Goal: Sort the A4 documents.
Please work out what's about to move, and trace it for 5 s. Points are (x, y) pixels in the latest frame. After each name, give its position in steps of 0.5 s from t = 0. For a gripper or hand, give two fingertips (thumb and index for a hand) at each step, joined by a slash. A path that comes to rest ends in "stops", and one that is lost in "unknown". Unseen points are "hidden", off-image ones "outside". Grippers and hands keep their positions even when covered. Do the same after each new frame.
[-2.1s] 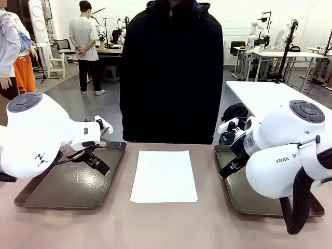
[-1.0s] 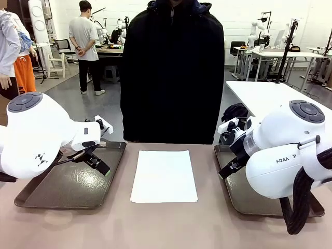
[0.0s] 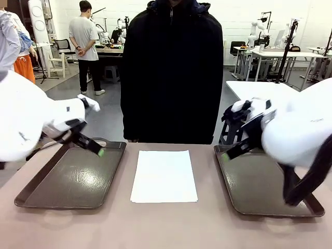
white A4 sheet: (164, 176) (164, 176) (164, 176) (164, 176) (164, 176) (164, 176) (164, 176) (164, 176) (164, 176) (163, 176) (164, 150)
hand on the left: (136, 146)/(133, 151) outside outside outside outside outside outside (143, 145)/(138, 149) (151, 155)/(140, 158) (148, 153)/(141, 155) (141, 137)/(139, 140)
hand on the right: outside outside outside outside outside outside outside (188, 138)/(193, 143) (184, 147)/(193, 155) (186, 151)/(193, 158) (184, 136)/(187, 149)
robot's left gripper: (102, 151)/(84, 142) (71, 126)/(54, 120) (56, 121)/(40, 116) (58, 123)/(43, 118) stops
robot's right gripper: (242, 147)/(225, 156) (284, 128)/(269, 136) (303, 120)/(290, 126) stops

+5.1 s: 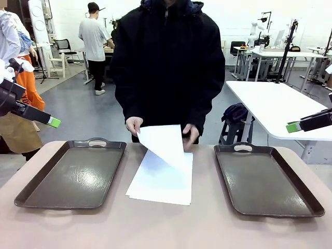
white A4 sheet: (164, 144) (158, 134) (160, 132) (162, 130) (160, 132) (156, 133) (151, 134) (156, 132) (158, 131) stops
hand on the left: (140, 133)/(138, 136) (139, 126)/(134, 128) (144, 120)/(146, 120) (147, 120)/(154, 114) (144, 121)/(152, 115) (142, 121)/(150, 114) (140, 121)/(148, 114) (145, 120)/(154, 112) stops
hand on the right: (184, 133)/(185, 147) (175, 126)/(183, 130) (178, 123)/(185, 127) (180, 121)/(187, 125) (203, 130)/(214, 138) (229, 136)/(244, 145) (255, 141)/(273, 149) (259, 143)/(277, 151) (261, 144)/(279, 153) stops
robot's right gripper: (302, 122)/(289, 128) (302, 122)/(289, 128) (302, 122)/(289, 128) (302, 122)/(289, 128) (302, 122)/(289, 128) (302, 122)/(289, 128) (302, 122)/(289, 128) (302, 122)/(289, 128) (271, 121)/(260, 118) (220, 130)/(210, 118) (195, 134)/(188, 117)

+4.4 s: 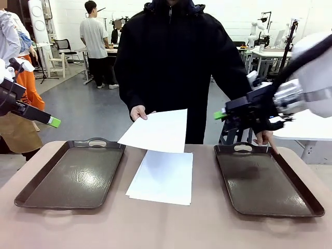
white A4 sheet: (157, 131) (158, 130) (159, 130) (160, 130) (160, 128) (159, 127) (160, 129) (160, 135) (161, 140) (175, 141) (208, 144)
hand on the left: (146, 119)/(155, 112) (147, 119)/(156, 111) (148, 118)/(157, 111) (149, 118)/(157, 110) (149, 117)/(157, 110) (149, 116)/(158, 109) (147, 117)/(149, 116) (143, 129)/(139, 134) (141, 144)/(137, 149) (140, 145)/(136, 150) outside
hand on the right: (260, 145)/(278, 154) (260, 145)/(277, 154) (259, 145)/(276, 154) (258, 145)/(275, 154) (256, 145)/(273, 153) (251, 144)/(266, 153) (250, 143)/(266, 152) (251, 143)/(266, 152) (253, 144)/(268, 153) stops
robot's right gripper: (228, 127)/(218, 116) (199, 134)/(191, 118) (183, 138)/(178, 120) (180, 135)/(175, 118) (176, 132)/(173, 122) (174, 129)/(173, 127) (174, 128)/(174, 128) (173, 128)/(173, 128) (174, 128)/(174, 128) (174, 128)/(174, 128) (200, 129)/(200, 128)

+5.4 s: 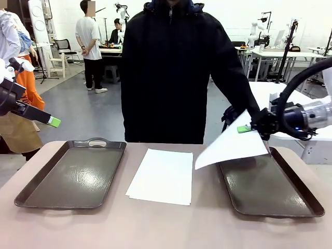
white A4 sheet: (234, 146) (246, 168) (253, 174) (256, 174) (259, 175) (260, 176) (260, 178) stops
hand on the right: (255, 144)/(270, 154) (254, 142)/(270, 151) (252, 141)/(267, 149) (250, 141)/(262, 146) (249, 141)/(257, 143) (241, 141)/(246, 142) (223, 142)/(228, 144) (205, 143)/(209, 147) (202, 143)/(205, 147) stops
robot's right gripper: (239, 132)/(239, 132) (251, 153)/(251, 153) (264, 168)/(264, 168) (274, 168)/(274, 168) (274, 174)/(274, 174) (274, 176)/(271, 175) (279, 174)/(269, 169) (294, 174)/(276, 168) (297, 175)/(278, 168) stops

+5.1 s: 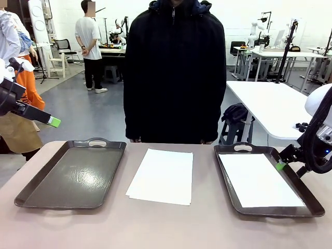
hand on the left: (139, 142)/(135, 147) (139, 143)/(136, 148) (140, 143)/(136, 148) (141, 143)/(137, 148) (141, 143)/(137, 148) (141, 143)/(137, 148) (141, 143)/(137, 148) (142, 141)/(138, 146) (145, 135)/(143, 140) (153, 147)/(145, 150) (153, 150)/(145, 152)
hand on the right: (202, 143)/(205, 147) (203, 144)/(206, 148) (203, 144)/(206, 148) (203, 144)/(207, 149) (204, 144)/(207, 149) (204, 144)/(207, 149) (203, 144)/(207, 149) (202, 141)/(205, 145) (198, 132)/(200, 136) (191, 145)/(197, 149) (188, 150)/(196, 157)
robot's right gripper: (297, 175)/(278, 168) (297, 175)/(278, 168) (297, 174)/(278, 167) (293, 132)/(277, 130) (271, 118)/(265, 121) (271, 115)/(267, 119) stops

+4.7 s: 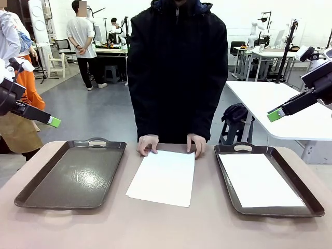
white A4 sheet: (165, 177) (164, 175) (164, 172) (163, 158) (162, 142) (161, 126) (164, 122) (158, 124) (155, 125) (157, 125) (159, 123)
hand on the left: (156, 153)/(146, 155) (151, 149)/(144, 151) (146, 145)/(141, 146) (145, 135)/(144, 135) (144, 125)/(149, 123) (144, 114)/(154, 110) (146, 112)/(157, 107) (142, 113)/(152, 108) (139, 114)/(149, 109) (142, 114)/(153, 108) (146, 112)/(157, 107)
hand on the right: (188, 152)/(196, 157) (187, 149)/(195, 157) (186, 147)/(195, 156) (185, 137)/(192, 145) (183, 126)/(190, 132) (181, 114)/(187, 118) (183, 112)/(189, 116) (220, 134)/(237, 139) (244, 140)/(262, 148) (249, 142)/(267, 150) (250, 143)/(268, 152)
robot's right gripper: (273, 115)/(269, 118) (273, 115)/(269, 118) (273, 115)/(269, 118) (273, 115)/(269, 118) (273, 115)/(269, 118) (273, 115)/(269, 118) (273, 115)/(269, 118) (273, 115)/(269, 118) (273, 115)/(269, 118) (273, 115)/(269, 118) (264, 116)/(260, 117)

